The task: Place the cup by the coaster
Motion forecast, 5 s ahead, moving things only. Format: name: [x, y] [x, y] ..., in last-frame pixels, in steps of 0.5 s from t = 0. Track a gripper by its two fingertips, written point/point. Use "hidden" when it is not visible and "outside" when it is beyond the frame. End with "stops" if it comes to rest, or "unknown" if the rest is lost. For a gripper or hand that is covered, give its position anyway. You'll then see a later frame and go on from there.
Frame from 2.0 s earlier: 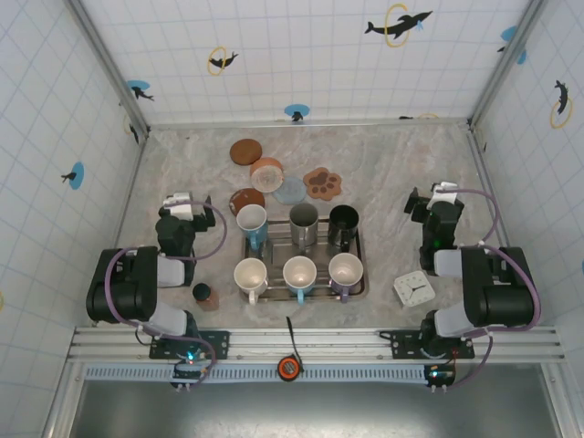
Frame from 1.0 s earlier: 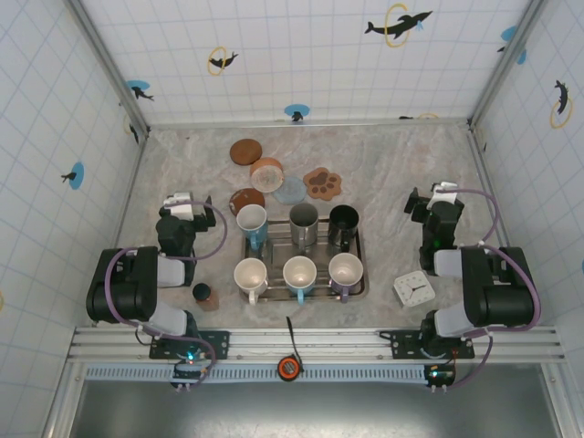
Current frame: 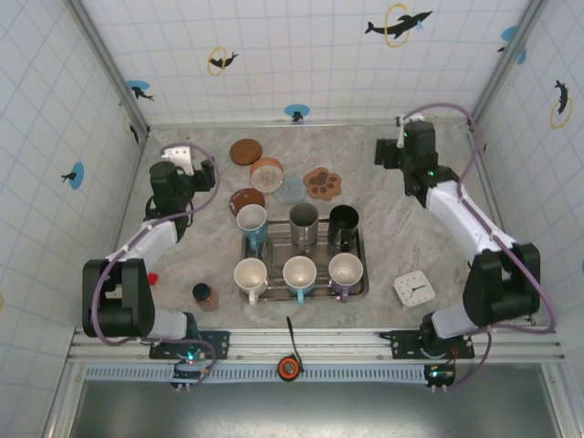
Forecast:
paw-shaped coaster: [322, 183] [322, 183] [322, 184] [326, 184] [335, 181] [346, 179] [367, 180] [384, 184] [396, 186] stops
blue-grey round coaster: [289, 190] [289, 190] [289, 190] [291, 189] [301, 186] [313, 183] [333, 183] [350, 186] [362, 189] stops
robot's left gripper: [192, 160]/[213, 160] [213, 159]/[234, 160] [216, 165]/[237, 166] [219, 166]/[240, 167] [223, 165]/[244, 167] [227, 163]/[247, 165] [232, 161]/[252, 163] [236, 161]/[256, 164] [239, 158]/[260, 162] [246, 158]/[266, 162] [253, 155]/[274, 159]
robot's right gripper: [380, 143]/[413, 143] [320, 161]/[344, 155] [302, 180]/[325, 173] [303, 187]/[325, 180] [313, 185]/[335, 177] [328, 181]/[350, 176] [349, 183]/[371, 181] [368, 188]/[390, 188] [379, 189]/[401, 191] [387, 147]/[398, 149] [387, 168]/[390, 169]

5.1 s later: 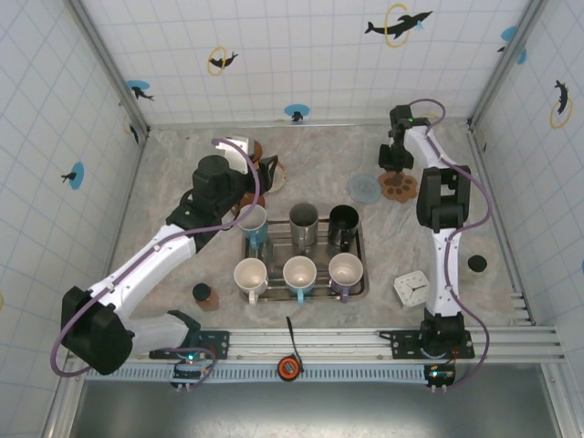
pale woven coaster: [268, 179] [268, 179] [268, 179] [268, 179] [268, 179] [268, 179] [268, 179] [268, 179] [268, 178] [270, 174] [298, 172]
robot's left gripper: [255, 154]/[276, 158] [266, 155]/[287, 160] [266, 148]/[288, 154] [258, 141]/[283, 146] [255, 151]/[278, 151] [251, 150]/[273, 149] [251, 151]/[272, 151] [251, 157]/[273, 157] stops
robot's right gripper: [388, 170]/[390, 170] [393, 173]/[396, 174] [389, 156]/[396, 158] [322, 124]/[337, 126] [298, 154]/[310, 158] [284, 163]/[294, 168] [279, 169]/[286, 174] [281, 175]/[284, 177] [283, 177]/[283, 177] [282, 167]/[282, 168] [310, 165]/[311, 166]

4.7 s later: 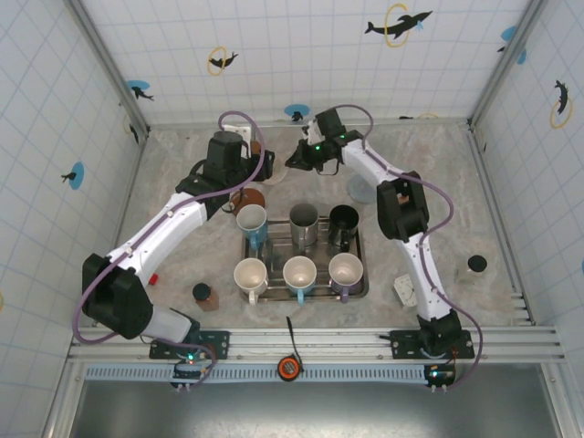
pale woven coaster: [272, 171] [316, 173] [330, 184] [332, 188] stops
light orange wooden coaster: [267, 171] [267, 171] [267, 171] [267, 171] [267, 171] [267, 171] [267, 171] [267, 171] [267, 171] [269, 172] [280, 178]
robot's left gripper: [252, 156]/[273, 156] [260, 157]/[279, 157] [271, 155]/[289, 154] [279, 155]/[297, 155] [285, 157]/[303, 157] [235, 169]/[256, 166] [230, 182]/[250, 181] [237, 186]/[257, 187] [247, 191]/[267, 195] [244, 192]/[263, 195] [240, 191]/[259, 194]
robot's right gripper: [287, 164]/[288, 164] [327, 168]/[327, 168] [345, 182]/[345, 182] [346, 182]/[353, 184] [359, 175]/[366, 176] [344, 165]/[354, 167] [286, 153]/[295, 153] [264, 151]/[269, 155] [260, 155]/[263, 158] [266, 167]/[270, 169] [278, 173]/[281, 174]

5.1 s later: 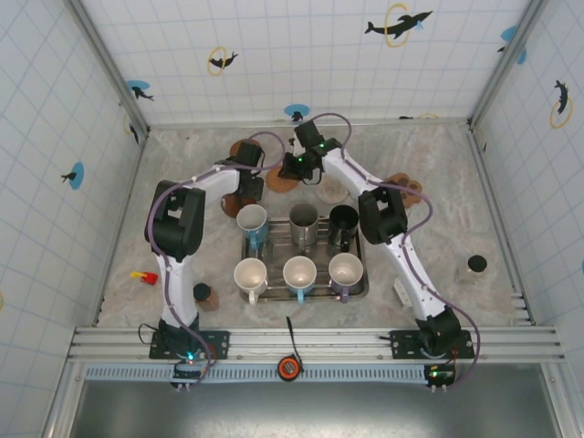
light orange wooden coaster: [282, 179] [287, 186] [290, 188] stops
glossy dark brown coaster: [238, 203] [233, 200] [227, 199] stops
brown wooden coaster: [245, 151] [245, 151] [245, 151] [245, 151] [245, 151] [245, 151] [245, 151] [247, 152] [255, 156] [261, 159] [264, 166]
robot's left gripper: [237, 190]/[256, 193] [230, 185]/[249, 188] [223, 184]/[242, 186] [218, 182]/[238, 184] [219, 152]/[239, 151] [216, 142]/[232, 138] [228, 139]/[242, 134] [238, 142]/[250, 137] [248, 145]/[259, 141] [256, 150]/[268, 148] [257, 156]/[268, 155]
robot's right gripper: [280, 175]/[283, 176] [286, 183]/[289, 184] [288, 185]/[291, 186] [289, 187]/[292, 187] [275, 158]/[279, 160] [271, 142]/[274, 146] [276, 137]/[280, 142] [279, 139]/[282, 144] [283, 146]/[288, 151] [283, 148]/[288, 153] [275, 153]/[279, 158]

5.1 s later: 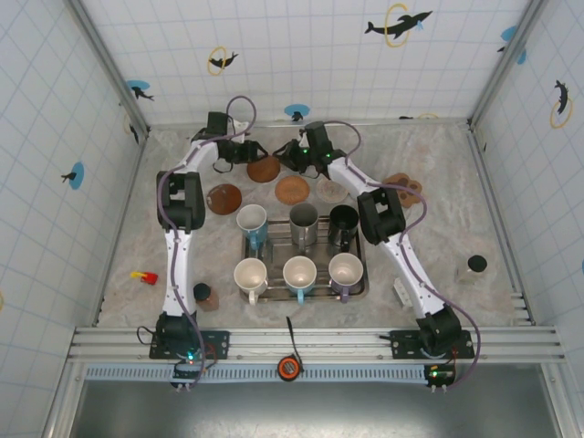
brown wooden coaster: [264, 169] [262, 175] [256, 183] [259, 186] stops
robot's left gripper: [257, 157]/[268, 156] [254, 165]/[266, 163] [252, 169]/[263, 168] [251, 174]/[262, 173] [251, 179]/[262, 178] [243, 161]/[257, 159] [200, 153]/[218, 147] [189, 205]/[208, 194] [200, 209]/[216, 197] [206, 214]/[221, 202] [210, 214]/[224, 203]
robot's right gripper: [274, 154]/[279, 159] [271, 161]/[276, 165] [267, 170]/[272, 173] [269, 172]/[274, 175] [268, 175]/[273, 177] [267, 167]/[272, 171] [286, 132]/[294, 136] [328, 157]/[337, 163] [336, 154]/[345, 159] [335, 155]/[344, 161] [332, 159]/[342, 165]

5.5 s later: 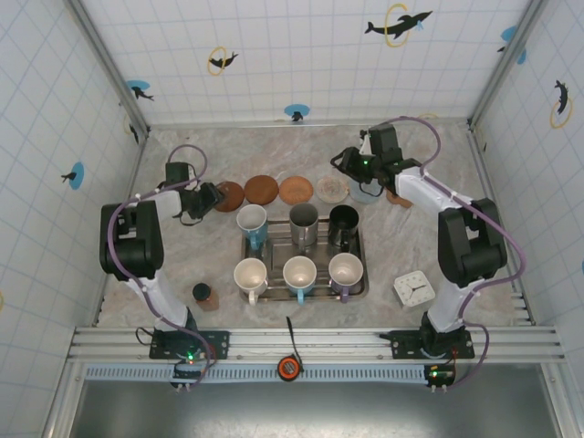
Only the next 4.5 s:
robot's left gripper: [213, 206]/[224, 196] [213, 203]/[225, 194] [210, 194]/[222, 185] [200, 175]/[213, 166] [198, 174]/[212, 164] [198, 175]/[212, 165] [198, 177]/[212, 168] [198, 177]/[212, 168] [198, 177]/[212, 168] [211, 170]/[227, 164]
robot's right gripper: [332, 161]/[341, 167] [331, 164]/[340, 169] [345, 164]/[354, 170] [408, 167]/[421, 178] [412, 185]/[426, 195] [410, 184]/[423, 193] [402, 183]/[414, 192] [402, 182]/[415, 190] [408, 170]/[421, 179] [382, 158]/[397, 164]

